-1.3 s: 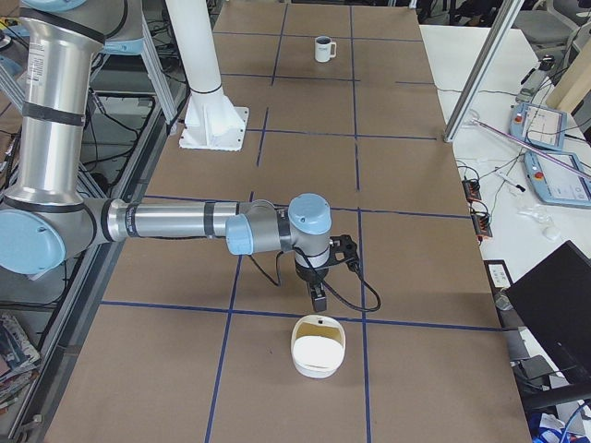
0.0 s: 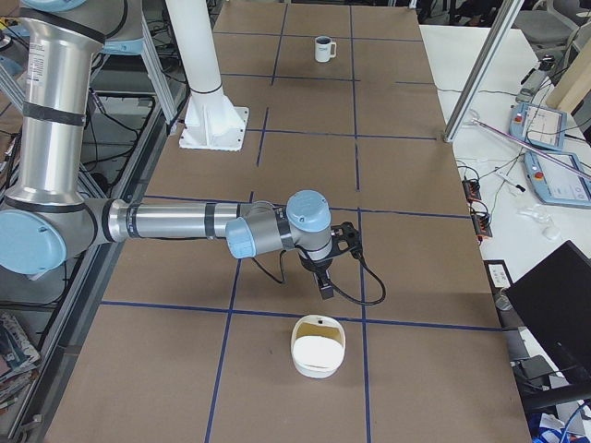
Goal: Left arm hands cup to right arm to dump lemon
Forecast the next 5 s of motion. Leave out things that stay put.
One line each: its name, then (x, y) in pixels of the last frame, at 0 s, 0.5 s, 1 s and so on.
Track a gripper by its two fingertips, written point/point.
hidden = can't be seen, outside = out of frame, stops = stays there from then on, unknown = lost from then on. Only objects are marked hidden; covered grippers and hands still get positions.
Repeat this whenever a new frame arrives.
white mug: (324, 50) (324, 50) (324, 50) (324, 50) (326, 49) (328, 47) (333, 46) (341, 47) (348, 48) (351, 53) (352, 59)
robot's left gripper: outside (336, 8)/(332, 16) (325, 29)/(325, 35) (322, 37)/(322, 42) (320, 41)/(320, 46) (321, 43)/(321, 43) (331, 36)/(331, 36) (341, 33)/(341, 33) (342, 41)/(343, 41) (343, 47)/(344, 47) (343, 53)/(344, 53)
robot's right gripper: (316, 264)/(326, 293) (316, 264)/(326, 293) (316, 264)/(326, 293) (316, 264)/(326, 293) (315, 265)/(325, 294) (315, 264)/(325, 293) (331, 244)/(344, 272) (357, 188)/(378, 208) (361, 129)/(383, 142) (351, 95)/(371, 103) (333, 74)/(351, 81)

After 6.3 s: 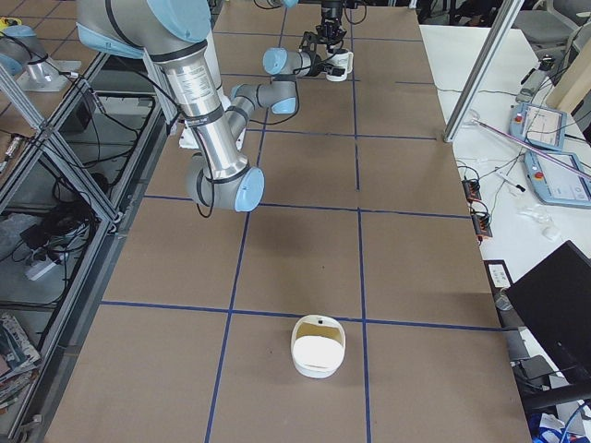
white mug: (338, 65) (336, 65) (334, 65) (339, 72) (345, 90) (345, 122) (346, 153) (345, 186) (340, 218) (334, 251) (333, 270)
robot's left gripper: (329, 57)/(329, 58) (325, 56)/(325, 56) (323, 50)/(329, 51) (328, 33)/(339, 37) (339, 24)/(341, 32) (345, 14)/(344, 23) stops
robot's right gripper: (327, 65)/(344, 72) (327, 65)/(344, 71) (327, 67)/(342, 72) (326, 70)/(341, 76) (346, 86)/(358, 96) (370, 114)/(377, 130) (359, 148)/(366, 167) (336, 182)/(342, 206) (323, 222)/(328, 250) (326, 244)/(326, 274) (337, 253)/(334, 280)

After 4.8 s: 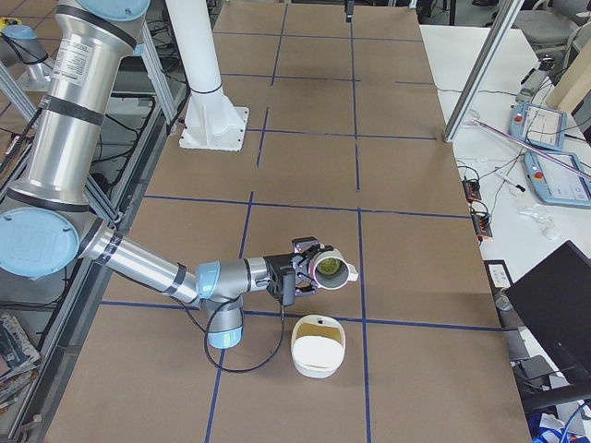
white mug: (331, 269) (334, 273) (329, 274) (324, 278) (320, 284) (316, 289) (315, 289) (315, 287) (314, 282) (321, 272) (335, 258)
robot's right gripper: (333, 249)/(332, 277) (338, 255)/(334, 278) (332, 257)/(328, 271) (332, 267)/(328, 271) (324, 279)/(321, 276) (321, 283)/(318, 277) (320, 283)/(318, 277) (319, 283)/(317, 274) (318, 275)/(316, 276) (320, 255)/(320, 273) (329, 241)/(332, 269)

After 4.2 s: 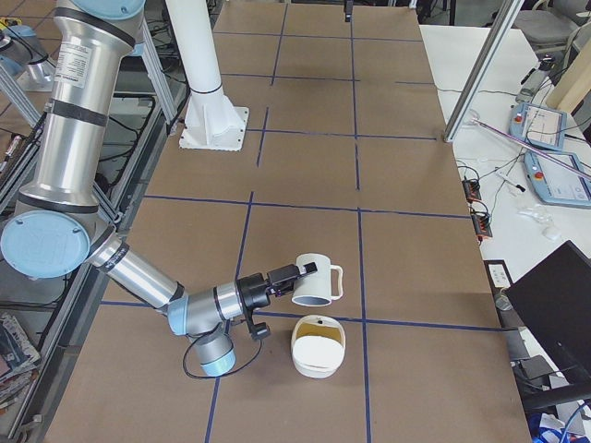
white mug: (314, 280) (327, 266) (340, 252) (351, 240) (362, 228) (381, 193) (399, 159) (386, 118) (367, 100) (354, 93) (345, 87)
robot's left gripper: (345, 16)/(346, 25) (345, 16)/(346, 25) (345, 16)/(346, 25) (348, 17)/(349, 26) (351, 19)/(352, 27) (345, 34)/(344, 41) (344, 33)/(346, 41) (344, 38)/(349, 44) (347, 44)/(353, 49) (345, 51)/(351, 55) (340, 58)/(346, 63)
robot's right gripper: (318, 267)/(317, 275) (321, 249)/(323, 273) (339, 233)/(342, 264) (356, 226)/(361, 258) (355, 220)/(365, 249) (367, 199)/(382, 222) (389, 157)/(405, 175) (380, 115)/(391, 127) (360, 100)/(368, 110) (347, 92)/(355, 101) (339, 87)/(347, 96)

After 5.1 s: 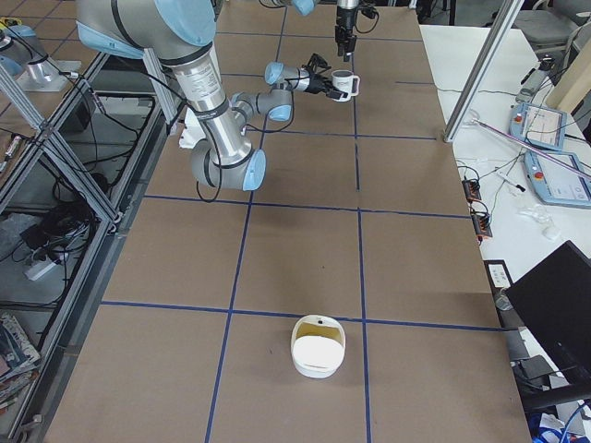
white mug: (344, 86) (342, 85) (340, 85) (340, 85) (340, 84) (340, 84) (341, 84) (345, 84) (344, 71) (343, 57) (341, 49)
robot's left gripper: (340, 59)/(346, 64) (336, 65)/(341, 71) (335, 69)/(338, 74) (335, 73)/(337, 76) (335, 74)/(337, 77) (336, 75)/(336, 76) (336, 76)/(336, 77) (344, 75)/(344, 75) (357, 66)/(357, 66) (350, 50)/(350, 50) (335, 36)/(335, 37)
robot's right gripper: (339, 87)/(347, 95) (336, 86)/(345, 95) (336, 85)/(344, 94) (335, 85)/(343, 94) (335, 84)/(343, 93) (335, 83)/(343, 92) (334, 83)/(343, 93) (332, 85)/(341, 94) (330, 85)/(339, 95) (345, 85)/(355, 96) (371, 102)/(381, 115)

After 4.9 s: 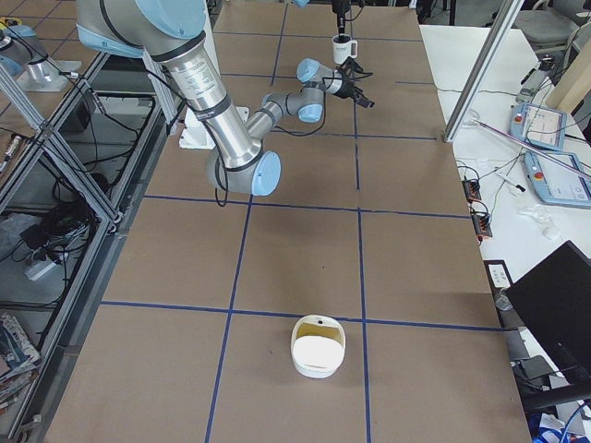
white mug: (343, 50) (335, 46) (327, 42) (325, 43) (326, 45) stops
robot's left gripper: (337, 38)/(337, 39) (327, 30)/(327, 31) (323, 34)/(323, 34) (324, 38)/(324, 38) (324, 39)/(324, 39) (326, 40)/(326, 43) (326, 36)/(325, 42) (333, 8)/(329, 16) outside/(322, 0) stops
robot's right gripper: (368, 99)/(378, 111) (383, 117)/(392, 132) (393, 134)/(403, 155) (391, 154)/(403, 176) (385, 162)/(398, 184) (384, 163)/(396, 185) (383, 164)/(395, 186) (380, 171)/(392, 193) (379, 188)/(391, 211) (341, 250)/(352, 278) (299, 288)/(305, 321)

